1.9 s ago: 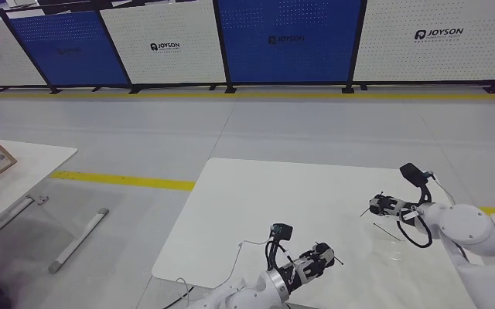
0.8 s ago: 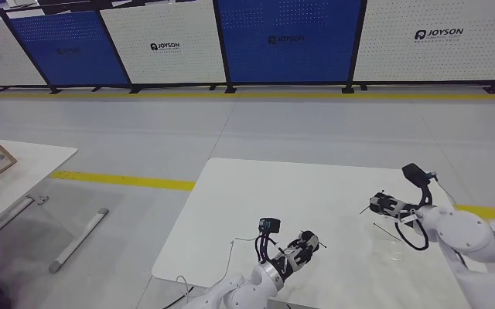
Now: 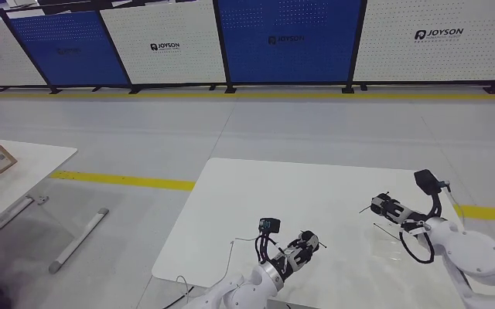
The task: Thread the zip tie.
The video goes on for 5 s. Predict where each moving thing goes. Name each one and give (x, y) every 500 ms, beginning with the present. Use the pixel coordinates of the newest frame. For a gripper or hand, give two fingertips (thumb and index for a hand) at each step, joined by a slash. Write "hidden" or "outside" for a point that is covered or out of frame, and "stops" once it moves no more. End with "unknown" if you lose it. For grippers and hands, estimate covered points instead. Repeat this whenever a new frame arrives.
black zip tie: (374, 203) (375, 200) (376, 201) (378, 207) (377, 218) (365, 225) (359, 231) (351, 235) (347, 238) (347, 240) (346, 243)
robot's right gripper: (371, 199)/(372, 199) (371, 199)/(372, 199) (373, 201)/(374, 201) (374, 202)/(374, 202) (375, 213)/(375, 213) (363, 221)/(363, 221) (357, 230)/(357, 230) (345, 232)/(345, 232) (345, 232)/(345, 232) (349, 236)/(349, 236) (343, 238)/(343, 238)

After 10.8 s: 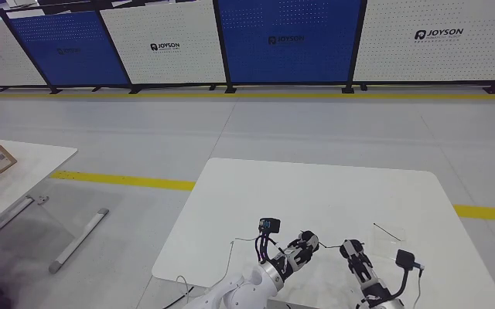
black zip tie: (345, 246) (344, 245) (343, 245) (341, 245) (339, 245) (339, 243) (331, 241) stops
robot's right gripper: (344, 240)/(344, 240) (341, 240)/(341, 240) (344, 239)/(345, 239) (341, 239)/(341, 239) (339, 239)/(339, 240) (339, 238)/(339, 239) (331, 236)/(331, 236) stops

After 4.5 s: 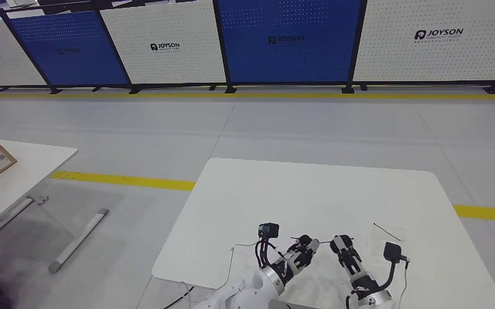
black zip tie: (335, 240) (333, 241) (329, 242) (328, 243) (326, 243) (325, 242) (325, 241) (322, 241) stops
robot's left gripper: (313, 239)/(320, 239) (315, 239)/(315, 239) (315, 239)/(315, 239) (314, 240)/(314, 240) (313, 238)/(313, 238) (313, 237)/(313, 237) (315, 236)/(315, 236) (312, 235)/(312, 235) (310, 236)/(311, 236) (313, 237)/(314, 237) (303, 236)/(317, 234)

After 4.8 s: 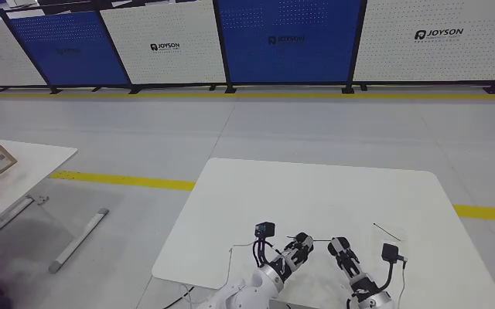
black zip tie: (301, 239) (304, 236) (305, 236) (291, 223) (284, 214) (284, 212) (291, 216) (297, 220) (301, 222) (305, 226) (309, 228)
black zip tie: (320, 240) (322, 239) (321, 239) (315, 222) (307, 209) (307, 206) (316, 210) (322, 215) (326, 218) (332, 222) (334, 225)
robot's left gripper: (311, 236)/(312, 236) (300, 235)/(316, 233) (309, 233)/(309, 233) (295, 219)/(295, 219) (290, 213)/(290, 213) (285, 208)/(285, 208) (297, 213)/(297, 213) (301, 218)/(301, 217) (304, 218)/(304, 217) (310, 222)/(310, 222) (313, 225)/(313, 225)
robot's right gripper: (332, 238)/(332, 238) (334, 237)/(334, 237) (333, 237)/(333, 237) (333, 234)/(340, 241) (327, 238)/(343, 241) (320, 242)/(347, 237) (311, 245)/(342, 239) (312, 240)/(344, 236) (308, 239)/(334, 235) (312, 231)/(320, 229) (311, 230)/(321, 227)

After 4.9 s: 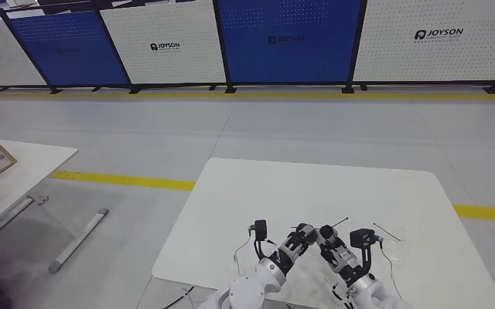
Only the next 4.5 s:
black zip tie: (334, 226) (332, 225) (331, 224) (329, 222) (328, 222) (330, 224) (326, 223) (326, 223) (321, 224) (316, 226)

